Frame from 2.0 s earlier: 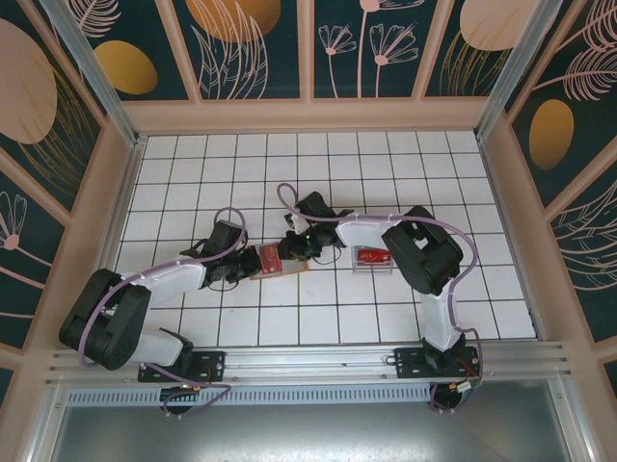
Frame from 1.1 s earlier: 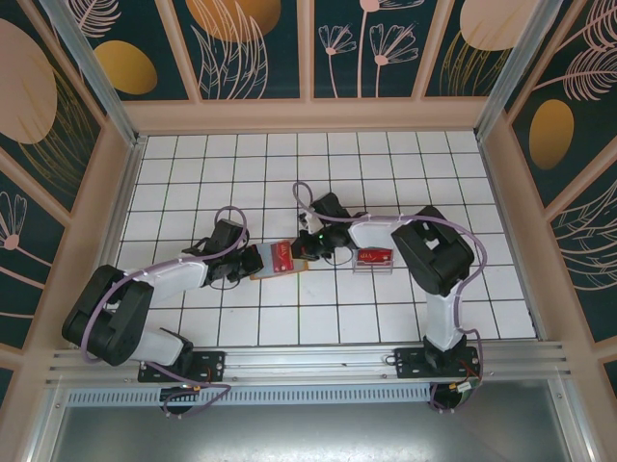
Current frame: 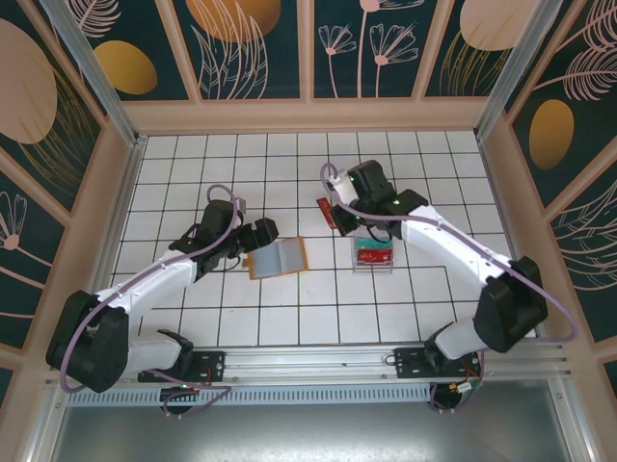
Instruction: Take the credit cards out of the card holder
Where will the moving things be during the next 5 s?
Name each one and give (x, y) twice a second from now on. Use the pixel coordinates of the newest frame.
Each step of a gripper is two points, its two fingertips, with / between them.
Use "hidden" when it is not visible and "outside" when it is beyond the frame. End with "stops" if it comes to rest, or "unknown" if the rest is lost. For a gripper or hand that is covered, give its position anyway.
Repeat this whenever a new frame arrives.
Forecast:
red credit card: (327, 213) hidden (366, 258) hidden hidden hidden hidden hidden (373, 255) stops
robot's left gripper: (251, 239)/(274, 229) (251, 230)/(277, 222) (251, 228)/(277, 220) (250, 228)/(277, 220) (250, 229)/(277, 220) (250, 229)/(277, 220) (249, 232)/(275, 223) (247, 233)/(274, 225) (247, 233)/(274, 225) (245, 241)/(270, 232) (247, 254)/(268, 246)
robot's right gripper: (335, 215)/(335, 215) (361, 232)/(361, 232) (381, 256)/(381, 256) (382, 255)/(382, 255) (377, 259)/(378, 252) (375, 252)/(379, 242) (369, 261)/(374, 247) (376, 252)/(383, 237) (367, 232)/(375, 222) (326, 225)/(331, 223) (307, 250)/(307, 250)

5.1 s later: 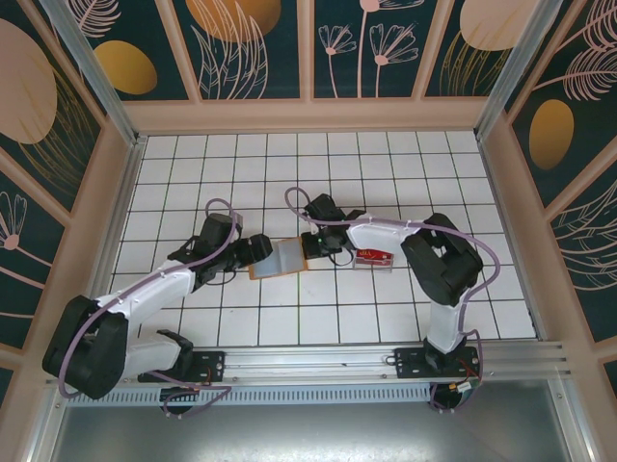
robot's left gripper: (247, 254)/(268, 246) (251, 262)/(272, 254) (257, 261)/(276, 253) (251, 258)/(273, 250) (251, 259)/(272, 251) (260, 256)/(280, 249) (273, 252)/(291, 245) (249, 248)/(270, 239) (249, 256)/(270, 248) (253, 255)/(274, 247) (265, 253)/(283, 244)

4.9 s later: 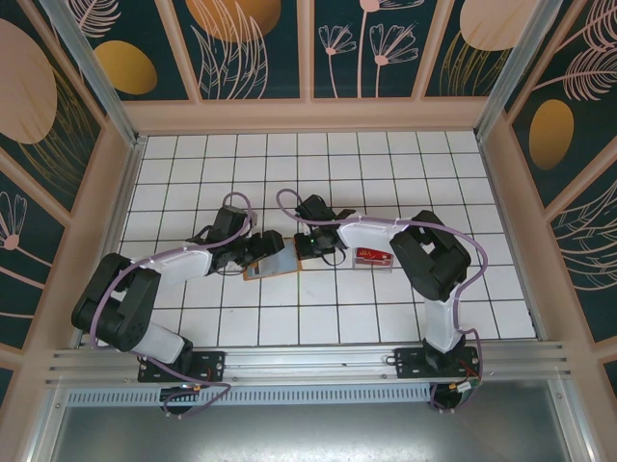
robot's left gripper: (264, 253)/(282, 244) (275, 250)/(291, 242) (249, 249)/(270, 239) (251, 255)/(272, 246) (264, 251)/(282, 242) (277, 246)/(292, 240) (254, 248)/(258, 246) (243, 256)/(244, 256) (245, 262)/(246, 261) stops
robot's right gripper: (302, 253)/(302, 253) (301, 253)/(302, 253) (301, 252)/(301, 252) (301, 253)/(301, 253) (301, 252)/(301, 252) (301, 252)/(301, 252) (292, 249)/(293, 249) (271, 245)/(273, 245) (265, 253)/(268, 253) (265, 256)/(268, 256) (265, 259)/(268, 259)

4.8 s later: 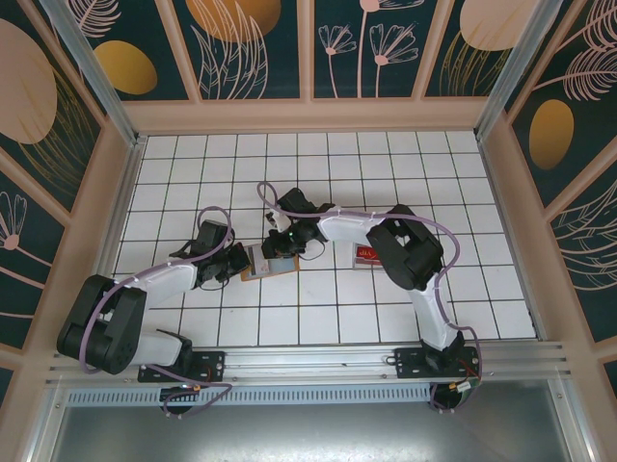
white card with black stripe: (258, 260) (259, 260) (261, 260) (262, 259) (262, 259) (275, 253) (288, 247) hidden hidden hidden hidden
robot's left gripper: (246, 262)/(247, 261) (246, 262)/(247, 262) (247, 262)/(247, 262) (247, 262)/(247, 262) (247, 262)/(248, 262) (247, 262)/(248, 262) (247, 262)/(248, 262) (242, 251)/(254, 245) (237, 239)/(262, 227) stops
robot's right gripper: (264, 257)/(268, 257) (265, 259)/(269, 259) (267, 258)/(271, 258) (273, 256)/(277, 257) (270, 259)/(274, 259) (272, 259)/(272, 259) (294, 251)/(294, 251) (322, 228)/(322, 228) (355, 216)/(356, 216) (374, 234)/(374, 234) (378, 231)/(378, 231)

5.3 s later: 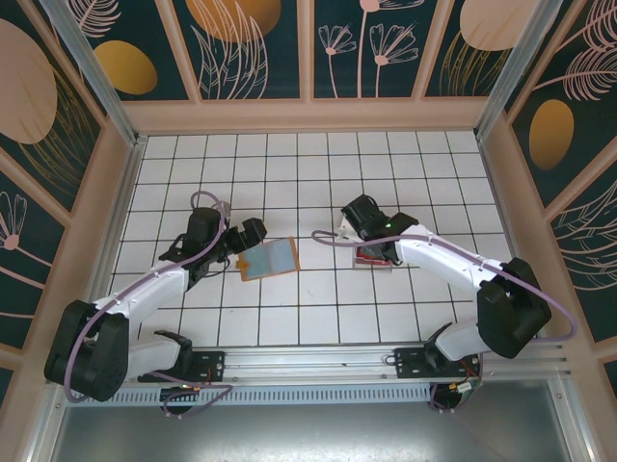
robot's left gripper: (237, 239)/(262, 228) (235, 244)/(259, 232) (234, 243)/(259, 232) (234, 243)/(259, 232) (237, 252)/(257, 241) (242, 258)/(261, 247) (245, 260)/(263, 250) (244, 259)/(263, 249) (242, 259)/(262, 249) (240, 258)/(261, 248) (248, 257)/(267, 247)
robot's right gripper: (379, 233)/(379, 232) (379, 235)/(379, 235) (377, 234)/(381, 223) (372, 213)/(379, 203) (322, 212)/(322, 212) (298, 251)/(299, 251) (299, 257)/(299, 257) stops

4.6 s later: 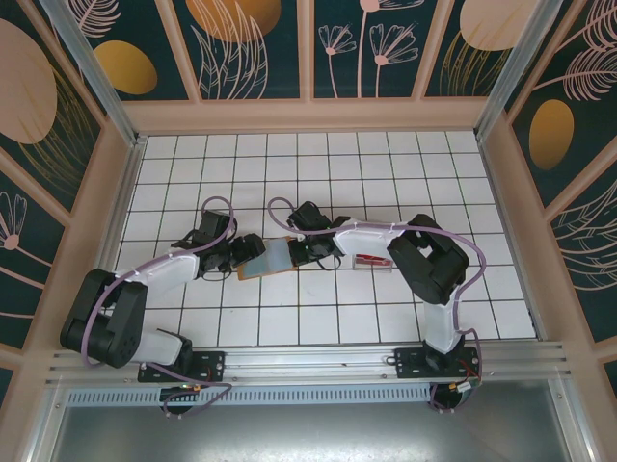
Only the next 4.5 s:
robot's left gripper: (240, 258)/(261, 248) (249, 257)/(267, 247) (257, 251)/(276, 242) (240, 252)/(262, 242) (246, 254)/(266, 244) (252, 251)/(272, 241) (238, 256)/(260, 246) (248, 254)/(268, 244) (257, 249)/(275, 241) (270, 245)/(283, 239)

